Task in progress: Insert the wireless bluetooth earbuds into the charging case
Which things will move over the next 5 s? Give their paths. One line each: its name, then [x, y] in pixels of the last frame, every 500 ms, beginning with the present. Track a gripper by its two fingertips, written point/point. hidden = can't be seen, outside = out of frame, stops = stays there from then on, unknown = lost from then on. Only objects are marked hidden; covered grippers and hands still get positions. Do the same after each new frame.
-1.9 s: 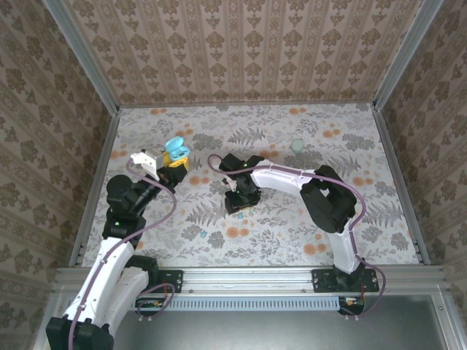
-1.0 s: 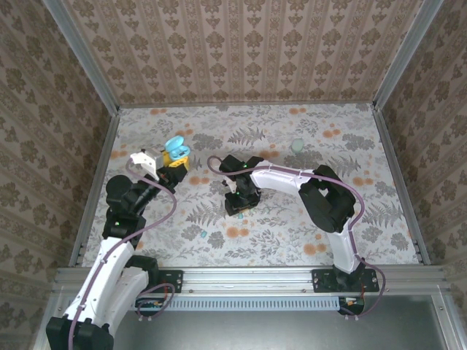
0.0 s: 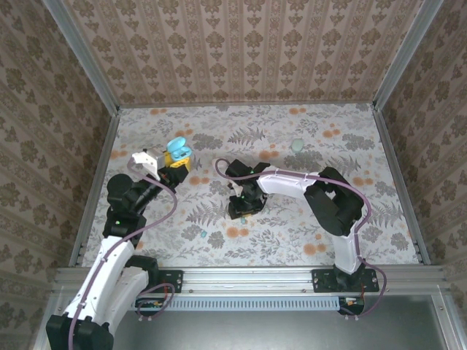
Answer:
blue earbud: [243, 220] [244, 225] [245, 228] [246, 230] [247, 231] [246, 232] [244, 232] [243, 233] hidden hidden hidden
robot's right gripper: [235, 218]/[243, 216] [234, 219]/[243, 218] [236, 226]/[245, 225] [238, 223]/[247, 222] [246, 228]/[255, 227] [240, 229]/[249, 227] [229, 232]/[237, 230] [234, 230]/[242, 227] [243, 231]/[253, 232] [239, 231]/[249, 233] [235, 232]/[243, 233]

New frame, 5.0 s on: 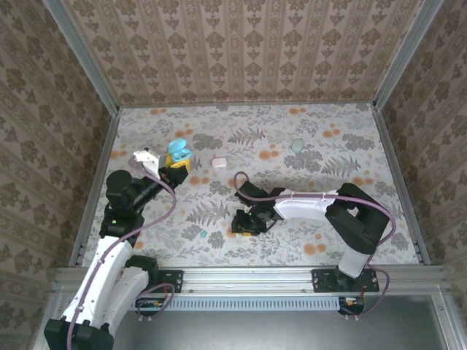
blue charging case: [180, 150] [180, 150] [177, 150] [173, 150] [169, 149] [166, 149] [166, 150] [165, 150] [164, 150] [165, 151] [172, 152]
blue earbud: hidden [230, 233] [230, 233] [230, 233] [230, 233] [231, 233] [231, 235] [234, 235] [235, 235] [235, 236] [233, 219]
robot's left gripper: [180, 154]/[187, 159] [180, 154]/[187, 159] [179, 154]/[187, 159] [178, 154]/[186, 159] [170, 154]/[178, 158] [166, 154]/[175, 158] [166, 154]/[174, 158] [166, 155]/[174, 159] [165, 155]/[174, 159] [165, 155]/[173, 158] [175, 156]/[182, 160]
robot's right gripper: [235, 232]/[242, 233] [229, 228]/[236, 229] [226, 227]/[234, 227] [223, 225]/[231, 226] [223, 224]/[231, 224] [229, 230]/[237, 230] [228, 232]/[237, 231] [230, 234]/[237, 233] [229, 234]/[236, 233] [231, 234]/[236, 233] [232, 195]/[235, 196]

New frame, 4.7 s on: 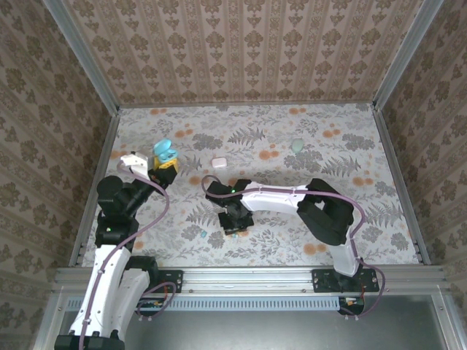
blue charging case: [165, 151] [176, 153] [188, 154] [198, 157] [202, 159] stops
blue earbud: [234, 236] [232, 207] [230, 179] [224, 161] [215, 162] [210, 163] [209, 162] [209, 161] stops
robot's left gripper: [166, 155]/[174, 159] [182, 156]/[189, 161] [192, 157]/[198, 164] [199, 160]/[204, 168] stops
robot's right gripper: [232, 232]/[236, 231] [234, 169]/[236, 171] [230, 160]/[230, 163] [224, 153]/[225, 155] [212, 158]/[214, 158] [210, 158]/[212, 159] [209, 155]/[211, 156] [207, 155]/[209, 156] [207, 155]/[210, 156] [207, 155]/[212, 155] [211, 154]/[216, 155]

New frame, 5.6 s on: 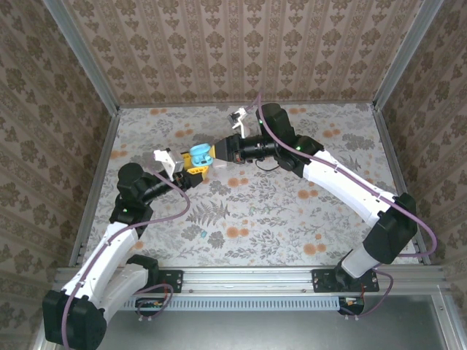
blue charging case: [201, 155] [201, 155] [201, 155] [178, 150] [154, 146] [147, 152] stops
blue earbud: [207, 158] [207, 158] [207, 157] [184, 152] [161, 148] [154, 154] [153, 154] [153, 154] [154, 154] stops
blue earbud: [204, 234] [204, 234] [204, 234] [204, 234] [204, 234] [204, 234] [204, 234] [209, 234] [219, 231] [232, 227] [244, 223]
robot's left gripper: [201, 157]/[207, 165] [201, 157]/[207, 165] [202, 157]/[207, 165] [193, 151]/[200, 158] [154, 151]/[164, 154] [147, 156]/[157, 159] [146, 157]/[156, 159] [146, 157]/[156, 159] [148, 156]/[157, 158] stops
robot's right gripper: [209, 154]/[213, 155] [207, 151]/[210, 152] [207, 152]/[210, 153] [225, 153]/[229, 154] [209, 219]/[216, 218] [198, 226]/[208, 222] [200, 230]/[208, 226] [205, 231]/[210, 227] [237, 218]/[241, 216] [243, 217]/[252, 216] [231, 217]/[239, 212]

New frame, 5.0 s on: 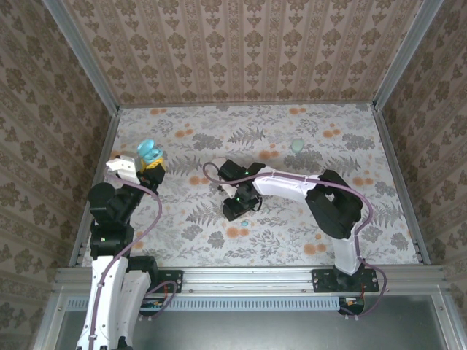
blue charging case: [150, 152] [150, 151] [150, 151] [150, 150] [152, 149] [157, 148] [182, 150] [214, 157] [224, 160] stops
blue earbud: [157, 152] [157, 152] [158, 151] [158, 151] [159, 150] [163, 150] [187, 154] [218, 161] [228, 165] hidden hidden
blue earbud: [244, 223] hidden hidden hidden hidden [249, 222] hidden [245, 170] [234, 168] [227, 166] [223, 165]
robot's left gripper: [151, 156]/[160, 158] [151, 155]/[160, 158] [151, 155]/[160, 157] [151, 154]/[160, 156] [151, 154]/[160, 156] [157, 154]/[166, 156] [184, 154]/[191, 159] [215, 163]/[220, 169] [224, 164]/[229, 171] stops
robot's right gripper: [231, 217]/[239, 212] [236, 224]/[243, 219] [241, 226]/[247, 221] [243, 223]/[248, 219] [244, 222]/[249, 218] [244, 221]/[248, 219] [244, 185]/[247, 185] [244, 163]/[246, 164] [231, 164]/[233, 165] [225, 159]/[227, 160] [221, 159]/[223, 160]

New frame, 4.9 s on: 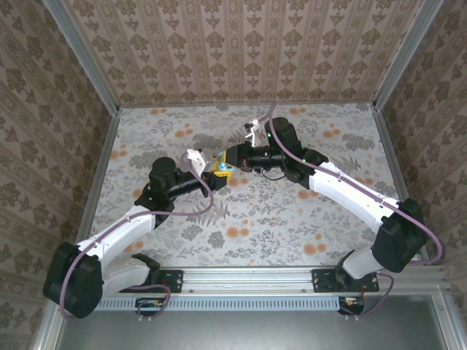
blue charging case: [226, 160] [226, 159] [225, 158] [225, 157] [224, 156] [223, 156] [223, 155] [223, 154] stops
robot's left gripper: [227, 163]/[231, 171] [226, 161]/[231, 169] [226, 160]/[231, 168] [225, 159]/[231, 167] [225, 158]/[231, 167] [225, 158]/[231, 166] [225, 157]/[230, 165] [225, 157]/[230, 165] [225, 157]/[231, 165] [225, 157]/[231, 165] [225, 153]/[231, 161]
robot's right gripper: [221, 159]/[223, 161] [220, 157]/[222, 158] [220, 157]/[223, 158] [222, 155]/[226, 156] [221, 154]/[224, 155] [220, 153]/[223, 154] [219, 152]/[223, 153] [219, 152]/[225, 152] [220, 155]/[226, 155] [221, 159]/[226, 159] [231, 155]/[236, 155]

